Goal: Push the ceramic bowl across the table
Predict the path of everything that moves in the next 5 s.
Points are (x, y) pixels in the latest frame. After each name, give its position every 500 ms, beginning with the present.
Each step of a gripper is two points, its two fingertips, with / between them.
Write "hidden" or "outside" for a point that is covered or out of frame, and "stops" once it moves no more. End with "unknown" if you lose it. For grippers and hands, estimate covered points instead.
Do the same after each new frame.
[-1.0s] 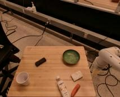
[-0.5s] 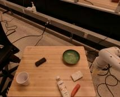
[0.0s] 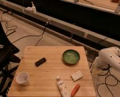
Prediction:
green ceramic bowl: (71, 57) (71, 57) (71, 57) (71, 57) (71, 57) (71, 57) (71, 57) (71, 57) (71, 57) (68, 57) (64, 56)
robot's right gripper: (93, 75)/(94, 64) (93, 75)/(94, 64) (93, 72)/(94, 67) (93, 65)/(93, 64) (84, 64)/(84, 63) (80, 65)/(80, 64) (82, 65)/(82, 65) (81, 64)/(81, 63) (81, 63)/(81, 63) (78, 61)/(78, 60) (73, 60)/(73, 60)

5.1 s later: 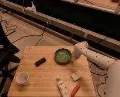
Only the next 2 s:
green ceramic bowl: (63, 56) (60, 55) (56, 55) (52, 54) (48, 53)
robot's right gripper: (72, 60)/(72, 60) (70, 59)/(70, 59) (66, 58)/(66, 57) (60, 58)/(60, 58) (55, 59)/(54, 58)

